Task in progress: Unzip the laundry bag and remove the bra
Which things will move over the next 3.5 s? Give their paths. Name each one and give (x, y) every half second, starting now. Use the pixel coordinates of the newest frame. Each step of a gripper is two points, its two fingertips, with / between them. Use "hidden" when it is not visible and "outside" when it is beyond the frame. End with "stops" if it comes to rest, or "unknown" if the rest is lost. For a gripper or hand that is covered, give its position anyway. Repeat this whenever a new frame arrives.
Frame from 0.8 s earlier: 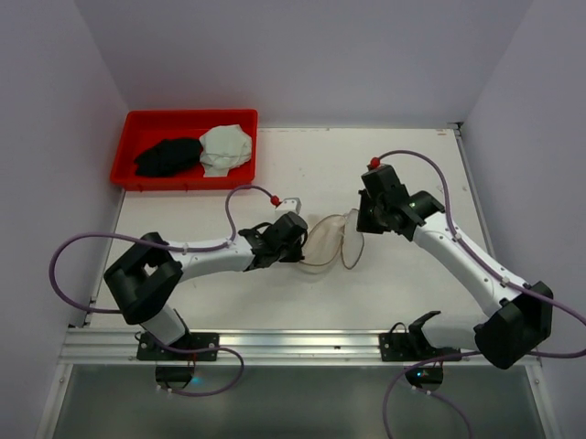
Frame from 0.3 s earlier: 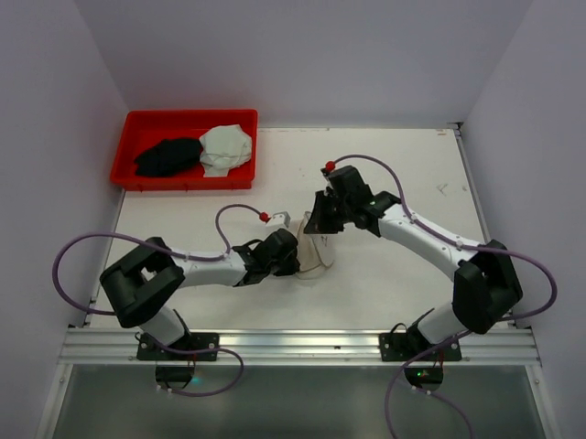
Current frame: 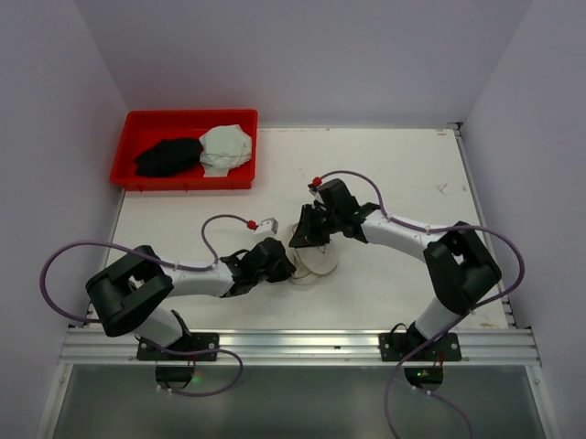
robot's left gripper: (294, 268)/(294, 268) (288, 270)/(292, 269) (265, 278)/(276, 272) (236, 247)/(261, 233) (181, 200)/(208, 183) (99, 202)/(138, 186) (105, 237)/(143, 221) (110, 240)/(147, 224)
robot's right gripper: (290, 244)/(294, 245) (280, 250)/(288, 252) (281, 257)/(289, 260) (284, 214)/(303, 215) (393, 169)/(425, 180) (456, 208)/(493, 215) (452, 231)/(489, 237) (450, 232)/(487, 236)

